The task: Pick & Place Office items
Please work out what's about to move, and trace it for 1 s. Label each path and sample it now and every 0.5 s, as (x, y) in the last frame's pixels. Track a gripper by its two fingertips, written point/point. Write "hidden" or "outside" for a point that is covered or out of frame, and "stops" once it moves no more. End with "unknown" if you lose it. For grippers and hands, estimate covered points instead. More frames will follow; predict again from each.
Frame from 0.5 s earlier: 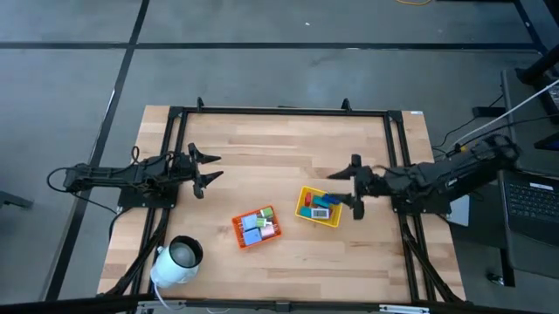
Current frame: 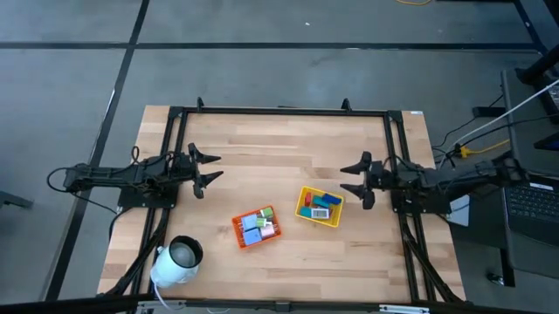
robot's right gripper: (339, 185)/(339, 170) (350, 183)/(350, 169) (352, 184)/(351, 171)

